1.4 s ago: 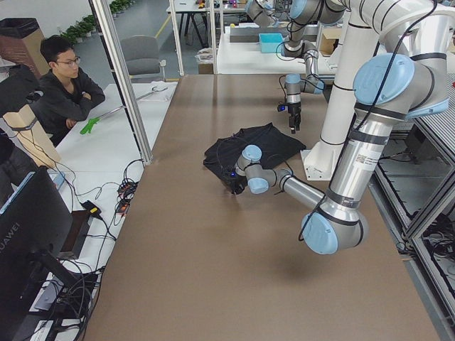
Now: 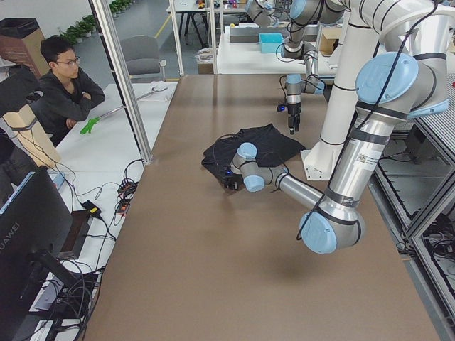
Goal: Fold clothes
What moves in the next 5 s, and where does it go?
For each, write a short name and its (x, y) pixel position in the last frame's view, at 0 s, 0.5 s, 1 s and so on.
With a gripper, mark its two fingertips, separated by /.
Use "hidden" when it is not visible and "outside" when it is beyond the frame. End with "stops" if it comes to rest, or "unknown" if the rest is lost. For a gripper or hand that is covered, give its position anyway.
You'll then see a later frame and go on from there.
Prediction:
black T-shirt: (249, 153) (242, 155) (235, 157) (228, 160) stops
left gripper: (230, 190)/(227, 188) (212, 183)/(209, 181) (194, 176)/(192, 174) (176, 170)/(174, 167) (177, 175)/(174, 172) (179, 181)/(176, 179) (184, 187)/(181, 186) (189, 194)/(185, 193) (191, 196)/(186, 195) stops
right gripper: (291, 134)/(296, 131) (287, 135)/(292, 133) (283, 136)/(287, 134) (279, 137)/(283, 136) (278, 138)/(281, 137) (276, 139)/(279, 138) (273, 143)/(276, 142) (269, 146)/(273, 145) (268, 147)/(272, 146) stops

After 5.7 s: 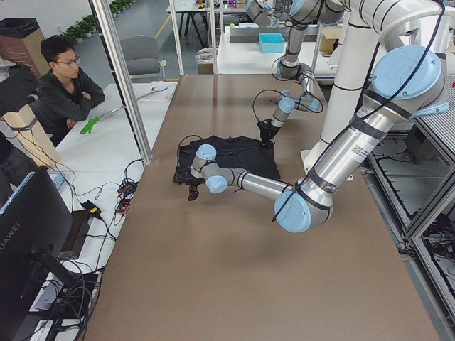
black T-shirt: (227, 160) (228, 160) (233, 158) stops
left gripper: (193, 200)/(188, 200) (193, 200)/(188, 200) (192, 199)/(187, 199) (193, 198)/(188, 198) (196, 196)/(191, 195) (198, 197)/(193, 196) (200, 199)/(195, 198) (203, 200)/(198, 200) (204, 200)/(199, 200) stops
right gripper: (262, 148)/(267, 147) (262, 141)/(266, 141) (270, 140)/(274, 139) (269, 139)/(273, 138) (257, 140)/(261, 140) (250, 140)/(254, 140) (245, 140)/(249, 140) (239, 139)/(243, 139) (232, 139)/(236, 139) (225, 139)/(228, 139) (217, 139)/(220, 139)

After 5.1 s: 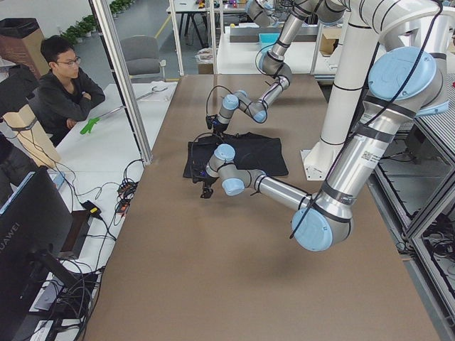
left gripper: (206, 198)/(200, 198) (206, 197)/(201, 196) (207, 197)/(201, 195) (207, 196)/(201, 194) (208, 195)/(202, 194) (209, 194)/(203, 193) (210, 193)/(204, 192) (210, 192)/(204, 191) (210, 191)/(205, 190) (214, 187)/(209, 185) (228, 183)/(223, 182)
right gripper: (215, 139)/(219, 139) (215, 136)/(218, 135) (214, 133)/(217, 132) (217, 131)/(219, 130) (236, 134)/(238, 134) (254, 138)/(258, 138) (272, 141)/(275, 141) (273, 141)/(276, 141) (274, 140)/(277, 140) stops

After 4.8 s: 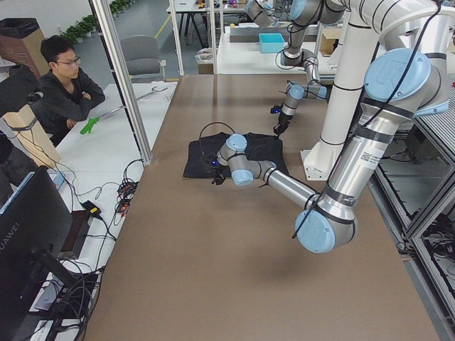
black T-shirt: (237, 156) (238, 156) (238, 156) (238, 156) (238, 156) (235, 156) (231, 155) (228, 155) (224, 154) (220, 154) (215, 155)
left gripper: (217, 185)/(212, 183) (254, 181)/(250, 178) (274, 180)/(271, 178) (290, 181)/(288, 178) (289, 179)/(287, 178) (281, 169)/(279, 168) (273, 160)/(271, 158) (263, 151)/(261, 150) (241, 151)/(240, 149) (221, 152)/(219, 150) (202, 153)/(200, 151)
right gripper: (275, 139)/(278, 138) (278, 137)/(280, 137) (279, 138)/(281, 138) (279, 139)/(282, 139) (279, 139)/(282, 139) (275, 134)/(277, 134) (269, 129)/(272, 129) (262, 125)/(264, 125) (241, 124)/(243, 124) (223, 124)/(225, 124) (209, 124)/(211, 124)

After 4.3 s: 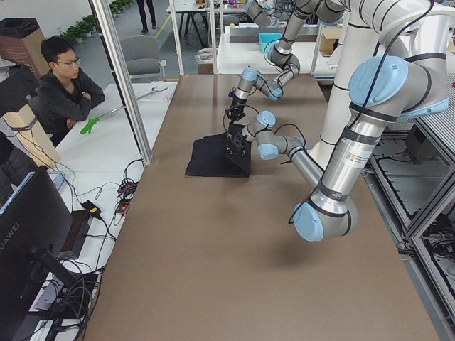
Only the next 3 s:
black T-shirt: (223, 154) (218, 154) (213, 155) (208, 155) stops
left gripper: (230, 151)/(228, 149) (211, 153)/(209, 150) (193, 154)/(191, 151) (179, 163)/(177, 160) (191, 212)/(188, 210) (204, 262)/(200, 260) (210, 317)/(205, 314)
right gripper: (230, 124)/(232, 124) (216, 124)/(218, 124) (202, 125)/(204, 124) (191, 122)/(193, 122) (201, 105)/(203, 105) (210, 88)/(212, 88) (220, 74)/(222, 73)

